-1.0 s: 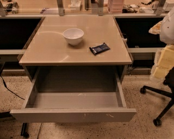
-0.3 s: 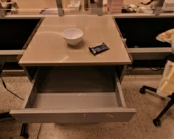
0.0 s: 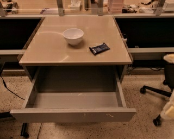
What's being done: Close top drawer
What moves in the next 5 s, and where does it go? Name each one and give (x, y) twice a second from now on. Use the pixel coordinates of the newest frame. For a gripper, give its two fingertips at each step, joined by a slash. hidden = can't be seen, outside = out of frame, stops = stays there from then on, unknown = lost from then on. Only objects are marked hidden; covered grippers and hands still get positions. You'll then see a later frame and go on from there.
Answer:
grey top drawer: (75, 94) (75, 94) (75, 94) (75, 94) (75, 94) (76, 93) (76, 91) (76, 88) (76, 83) (76, 81) (76, 78)
robot gripper with yellow fingers: (164, 58)/(163, 117) (150, 85)/(143, 134) (143, 99)/(136, 134) (139, 107)/(135, 126) (135, 114)/(134, 119) (128, 115)/(128, 119) (122, 117)/(122, 120) (117, 116)/(117, 118) (114, 109)/(114, 112) (111, 102)/(112, 104) (110, 98)/(111, 99)

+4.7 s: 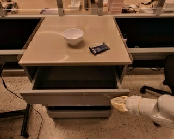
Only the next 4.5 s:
grey top drawer: (76, 80) (76, 76) (77, 75) (77, 73) (77, 71) (77, 69) stops
robot gripper with yellow fingers: (111, 100)/(111, 102) (110, 96)/(110, 98) (109, 95)/(109, 97) (107, 90)/(107, 92) (106, 86)/(106, 88) (105, 84)/(105, 86) (106, 84)/(107, 86) (109, 85)/(109, 87) (113, 87)/(113, 89) (117, 88)/(117, 90)

